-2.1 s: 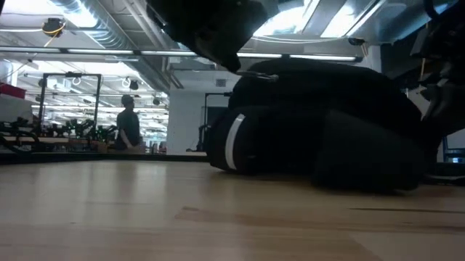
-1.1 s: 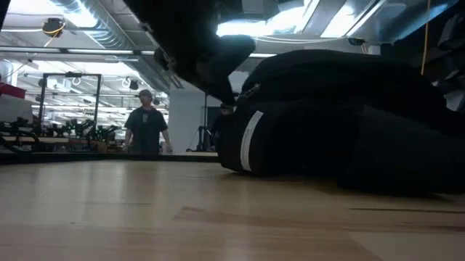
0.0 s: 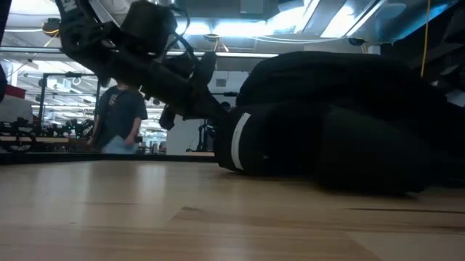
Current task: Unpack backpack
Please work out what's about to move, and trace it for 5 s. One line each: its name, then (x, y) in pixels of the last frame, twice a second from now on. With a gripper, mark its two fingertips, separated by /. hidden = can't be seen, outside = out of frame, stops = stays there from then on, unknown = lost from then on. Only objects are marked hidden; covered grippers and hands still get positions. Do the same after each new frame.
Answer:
black backpack: (340, 123) (338, 123) (338, 123) (338, 124) (338, 128) (339, 131) (355, 113) (371, 95) (379, 92) (381, 94) (373, 94)
robot's left gripper: (226, 117)/(226, 117) (233, 124)/(233, 124) (235, 118)/(235, 118) (236, 116)/(236, 116) (242, 103)/(242, 103) (249, 86)/(249, 86) (249, 89)/(249, 89) (247, 97)/(247, 97) (248, 100)/(248, 99) (254, 37)/(254, 25) outside
robot's right gripper: outside outside (365, 3)/(353, 14) (278, 32)/(276, 43) (258, 60)/(268, 62) (255, 89)/(266, 94) (287, 66)/(287, 67) outside outside outside outside

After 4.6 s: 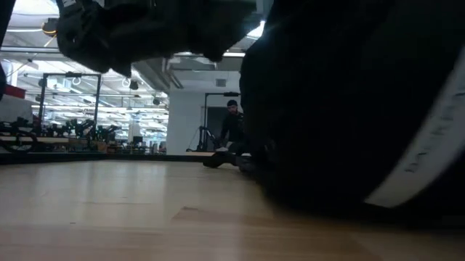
black backpack: (378, 94) (372, 94) (363, 95) (346, 98) (336, 100) (338, 100) (339, 100) (345, 98) (353, 94) (354, 93) (349, 96)
robot's left gripper: (260, 20)/(255, 6) outside outside (298, 5)/(305, 5) (299, 30)/(299, 30) (304, 37)/(304, 37) (301, 47)/(301, 47) (305, 37)/(307, 35) outside outside outside
robot's right gripper: outside outside outside outside outside outside outside (335, 34)/(335, 34) (334, 33)/(334, 33) (332, 33)/(332, 33) (316, 44)/(316, 44)

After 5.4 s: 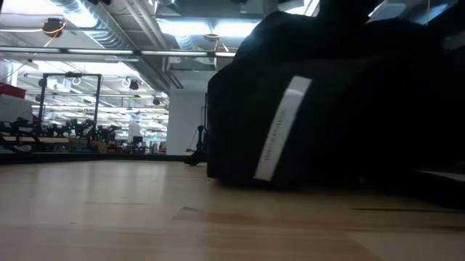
black backpack: (338, 103) (335, 107) (334, 110) (336, 121) (339, 126) (342, 123) (343, 120) (342, 120) (338, 119) (333, 119) (326, 120)
robot's left gripper: outside (282, 46)/(305, 26) (266, 89)/(287, 76) (269, 122)/(287, 110) (278, 112)/(297, 94) (281, 108)/(298, 90) (275, 49)/(296, 64) (283, 75)/(290, 105) (286, 95)/(288, 128) (274, 114)/(273, 142) (282, 121)/(281, 124)
robot's right gripper: (298, 44)/(298, 44) (298, 50)/(298, 50) (295, 59)/(295, 59) (293, 76)/(293, 76) (303, 102)/(303, 102) (310, 137)/(310, 137) (307, 138)/(307, 138) (299, 134)/(299, 134) (298, 133)/(298, 133) (298, 133)/(298, 133) (292, 128)/(292, 128)

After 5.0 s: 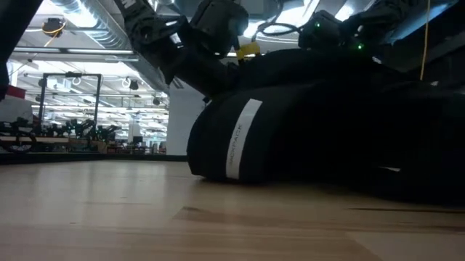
black backpack: (325, 120) (332, 109) (336, 107) (335, 108) (335, 110) (339, 119) (340, 117) (340, 113) (340, 109) (340, 108) (333, 123)
robot's left gripper: (281, 121)/(280, 127) (284, 105)/(284, 105) (281, 106)/(281, 106) (279, 108)/(279, 108) (280, 108)/(280, 108) (283, 108)/(283, 108) (284, 110)/(284, 110) (284, 112)/(284, 113) stops
robot's right gripper: (293, 129)/(293, 129) (290, 48)/(290, 48) (310, 68)/(310, 68) (310, 105)/(306, 103) (317, 123)/(315, 121) (334, 149)/(332, 147) (344, 156)/(344, 156) (340, 111)/(340, 111) (399, 98)/(384, 108) (351, 103)/(323, 99) (324, 159)/(312, 142)

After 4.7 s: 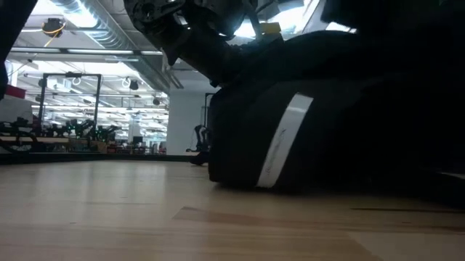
black backpack: (339, 109) (328, 136) (334, 138) (337, 126) (340, 113) (339, 95) (335, 85) (336, 95) (336, 107) (336, 118) (335, 125)
white mesh pouch with teal zipper: hidden hidden hidden hidden hidden hidden hidden (332, 23) (380, 53) (429, 83) (454, 89)
robot's left gripper: (286, 113)/(286, 113) (286, 114)/(286, 114) (286, 114)/(286, 114) (287, 114)/(287, 114) (286, 114)/(286, 114) (286, 114)/(286, 114) (289, 108)/(289, 108) (289, 112)/(289, 112) (285, 117)/(285, 117) (276, 121)/(276, 121) (279, 121)/(279, 121)
robot's right gripper: (341, 130)/(318, 119) (326, 158)/(321, 141) (332, 153)/(330, 142) (343, 150)/(342, 150) (336, 92)/(336, 92) (345, 49)/(345, 49) outside outside outside outside outside

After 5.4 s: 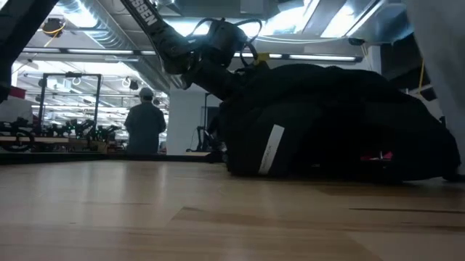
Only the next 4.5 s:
white mesh pouch with teal zipper: (447, 65) (407, 58) (327, 73) (259, 109) (239, 126) (236, 113) (236, 106) (236, 99) (236, 105) (236, 97)
robot's left gripper: (278, 119)/(278, 119) (278, 119)/(278, 119) (278, 119)/(278, 119) (278, 120)/(278, 120) (282, 119)/(282, 119) (295, 108)/(295, 108) (292, 99)/(299, 101) (284, 98)/(290, 102) (302, 83)/(303, 83) (299, 82)/(300, 82)
robot's right gripper: outside outside (228, 23)/(228, 24) outside/(214, 34) outside (321, 43)/(316, 52) (331, 66)/(326, 68) (326, 67)/(322, 68) (309, 86)/(309, 84) (311, 107)/(314, 101)

